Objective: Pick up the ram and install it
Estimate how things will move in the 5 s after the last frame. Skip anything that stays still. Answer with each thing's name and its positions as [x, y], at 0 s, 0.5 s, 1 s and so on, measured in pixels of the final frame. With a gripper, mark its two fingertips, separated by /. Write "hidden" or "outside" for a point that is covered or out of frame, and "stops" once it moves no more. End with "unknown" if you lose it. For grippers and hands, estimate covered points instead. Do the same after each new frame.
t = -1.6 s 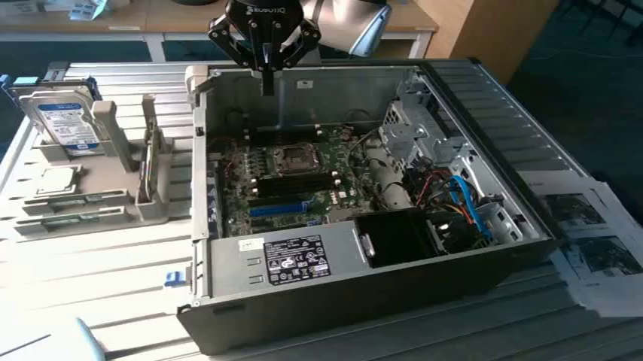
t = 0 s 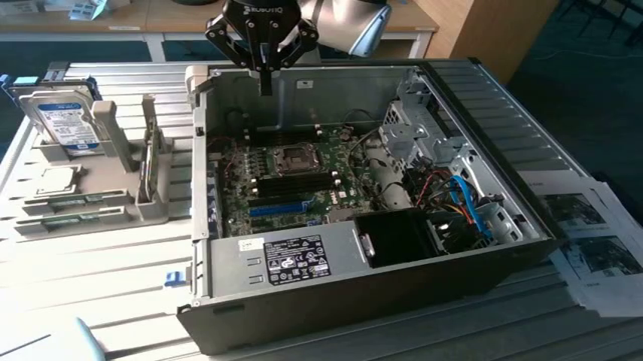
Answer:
gripper: [292, 98]/[292, 98] [283, 98]/[283, 98] [271, 98]/[271, 98] [258, 98]/[258, 98] [245, 99]/[245, 99] [231, 99]/[231, 99] [216, 99]/[216, 99] [202, 99]/[202, 99] [187, 99]/[187, 99] [172, 99]/[172, 99] [158, 100]/[158, 100]

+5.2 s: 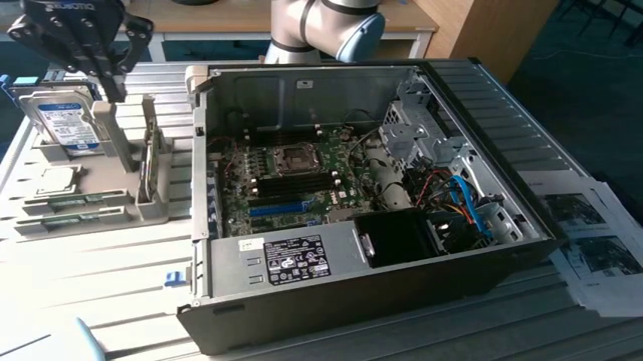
gripper: [152, 100]/[152, 100] [137, 100]/[137, 100] [123, 100]/[123, 100] [115, 100]/[115, 100] [115, 100]/[115, 100] [110, 100]/[110, 100] [102, 100]/[102, 100] [92, 101]/[92, 101] [80, 101]/[80, 101] [69, 101]/[68, 101] [58, 101]/[58, 101]

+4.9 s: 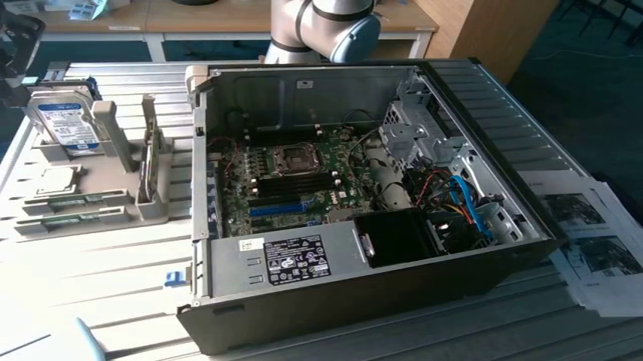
gripper: [60, 101]/[60, 101] [56, 101]/[56, 101] [56, 100]/[56, 100] [58, 96]/[58, 96] [60, 92]/[60, 92] [61, 89]/[61, 89] stops

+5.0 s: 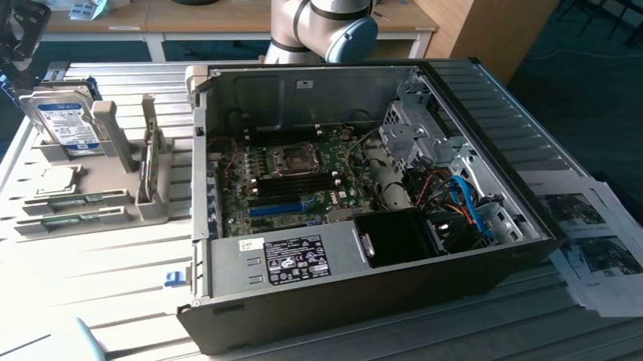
gripper: [63, 84]/[63, 84] [64, 86]/[64, 86] [65, 88]/[64, 88] [66, 91]/[66, 91] [68, 95]/[68, 95] [69, 98]/[69, 98] [72, 103]/[71, 103] [73, 107]/[73, 107] [75, 111]/[74, 111] [76, 113]/[75, 113] [77, 116]/[77, 116]

